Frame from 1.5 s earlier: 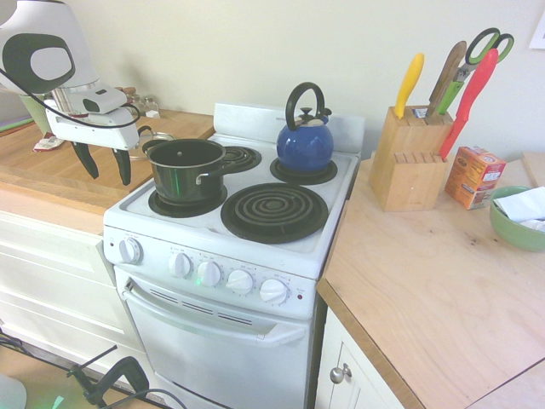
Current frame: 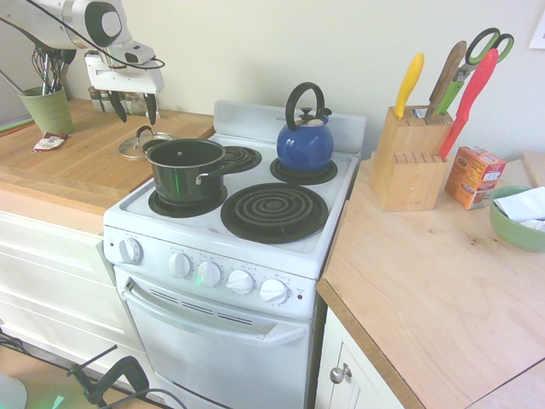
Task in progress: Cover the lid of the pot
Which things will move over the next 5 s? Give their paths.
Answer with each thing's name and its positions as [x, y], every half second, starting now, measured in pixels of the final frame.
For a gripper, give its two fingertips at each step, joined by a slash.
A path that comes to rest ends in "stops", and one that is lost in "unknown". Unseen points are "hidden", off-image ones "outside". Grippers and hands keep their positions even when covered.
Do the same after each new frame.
glass pot lid: [146, 144] [146, 144] [146, 144] [146, 144] [146, 144] [141, 115] [149, 112] [165, 125] [178, 138] [181, 148] [182, 145]
gripper: [153, 124]/[128, 122] [162, 135]/[139, 132] [161, 132]/[139, 129] [152, 134]/[140, 132] [147, 136]/[144, 136] [143, 119]/[143, 119] [140, 76]/[140, 76] [163, 98]/[163, 98] [180, 123]/[180, 123] [182, 136]/[182, 136] [184, 131]/[184, 131]

